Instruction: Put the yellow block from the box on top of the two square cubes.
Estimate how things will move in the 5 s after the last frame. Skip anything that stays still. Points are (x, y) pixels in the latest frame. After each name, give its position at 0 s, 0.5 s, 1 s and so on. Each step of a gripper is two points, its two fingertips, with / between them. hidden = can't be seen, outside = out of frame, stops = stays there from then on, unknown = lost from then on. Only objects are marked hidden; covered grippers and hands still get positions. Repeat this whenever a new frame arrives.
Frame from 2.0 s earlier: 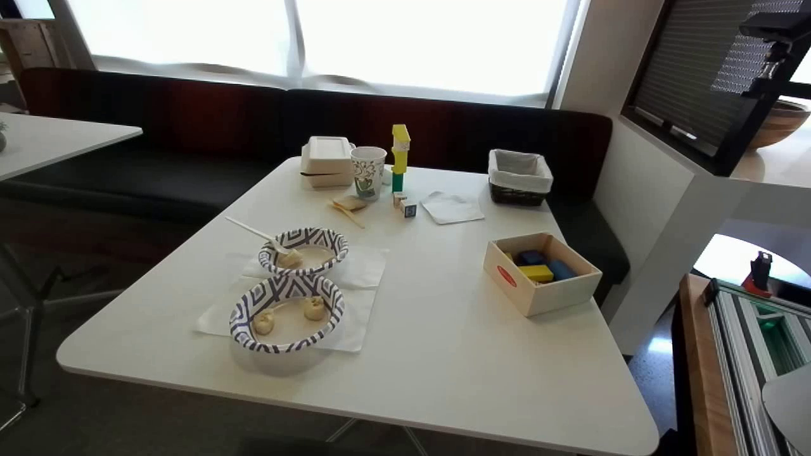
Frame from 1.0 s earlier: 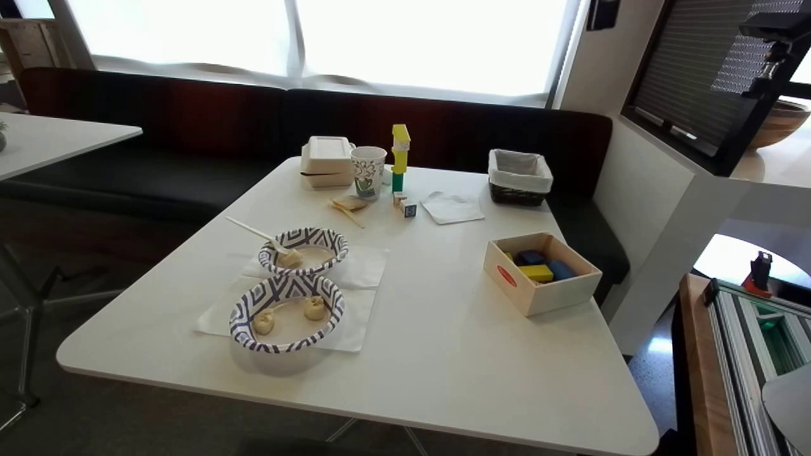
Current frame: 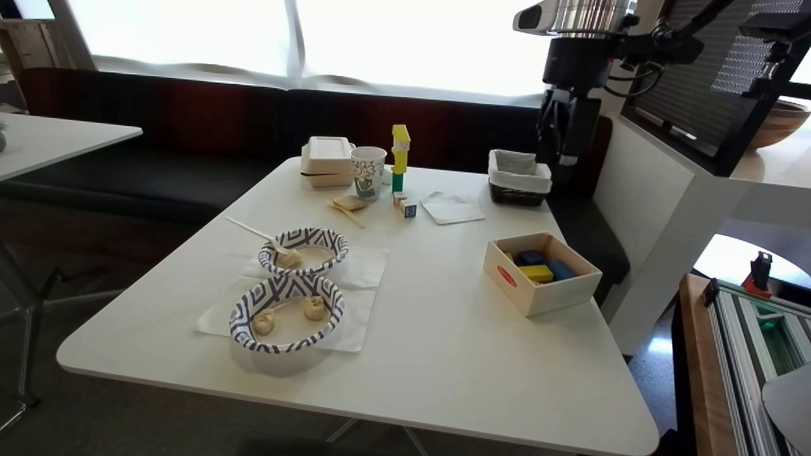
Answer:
gripper: (542, 163)/(559, 181) (542, 172)/(561, 191) (534, 215)/(552, 238) (533, 250)/(551, 274) (531, 253)/(549, 278) (527, 247)/(543, 272) (526, 260)/(537, 278) (522, 263)/(530, 278) (520, 263)/(522, 267) (521, 264)/(522, 266) (528, 270)/(528, 272)

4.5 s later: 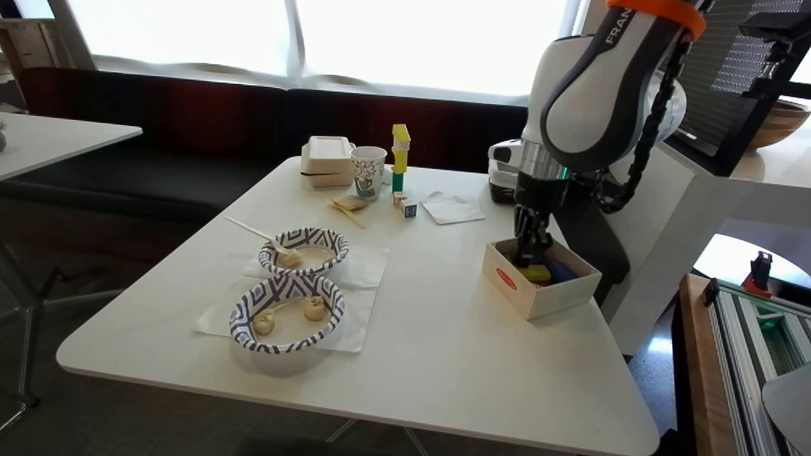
yellow rectangular block: (533, 274) (533, 274) (533, 274) (532, 274) (532, 274) (531, 273) (530, 272) (535, 252) (536, 212) (535, 205) (504, 199)
gripper: (521, 264)/(522, 266) (527, 270)/(528, 271) (521, 259)/(526, 275) (520, 258)/(529, 283) (524, 264)/(532, 285) (524, 264)/(528, 275) (523, 265)/(527, 276) (528, 245)/(532, 255) (533, 206)/(533, 215) (531, 199)/(532, 207) (511, 185)/(508, 193)

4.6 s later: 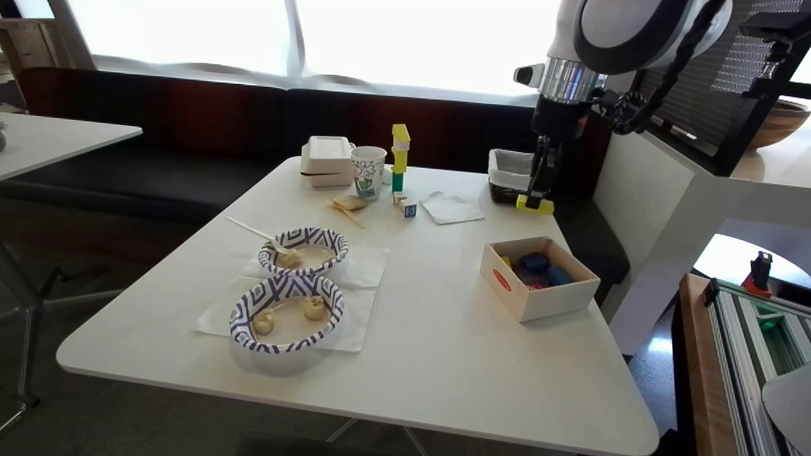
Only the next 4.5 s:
yellow rectangular block: (535, 204) (496, 197) (458, 191) (422, 185) (420, 184) (414, 186) (408, 192) (404, 196) stops
gripper: (531, 199)/(531, 207) (502, 179)/(497, 186) (456, 175)/(446, 178) (427, 182)/(415, 182) (426, 180)/(414, 181) (420, 181)/(408, 182) (414, 189)/(402, 190) (410, 192)/(398, 193) (416, 190)/(391, 192) (435, 165)/(400, 170)

